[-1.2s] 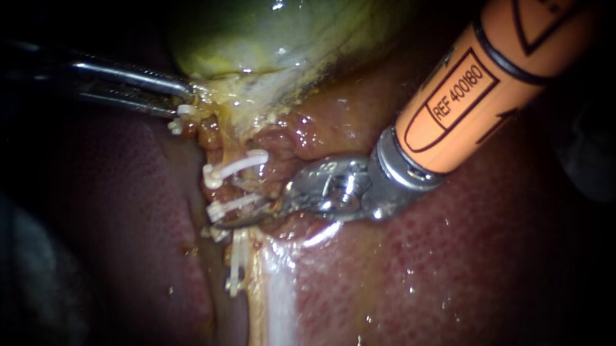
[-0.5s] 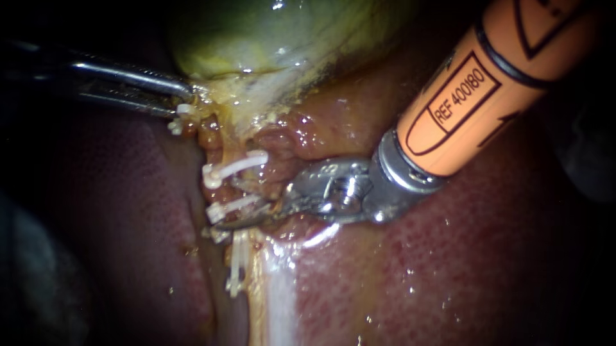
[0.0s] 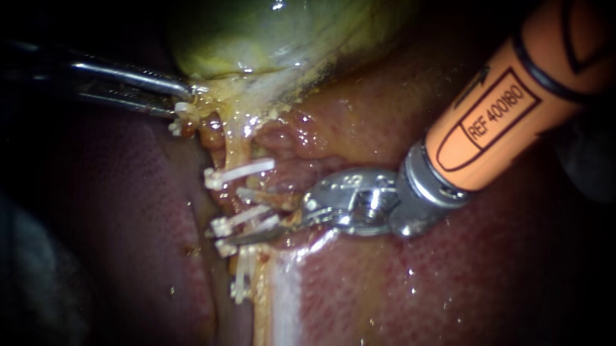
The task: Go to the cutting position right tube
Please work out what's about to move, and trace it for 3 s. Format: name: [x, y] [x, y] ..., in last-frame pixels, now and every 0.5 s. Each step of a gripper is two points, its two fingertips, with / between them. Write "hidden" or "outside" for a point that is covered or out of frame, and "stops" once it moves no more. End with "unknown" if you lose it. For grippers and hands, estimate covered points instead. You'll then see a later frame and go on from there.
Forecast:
white surgical clip: [240, 219] [247, 220] [254, 222] [254, 222] [250, 224] [245, 228] [242, 233]
right gripper: [238, 192]/[220, 243] [255, 188]/[239, 240] [272, 183]/[258, 236] [267, 178]/[250, 226] [243, 190]/[226, 230] [213, 194]/[201, 234] [182, 189]/[177, 234]

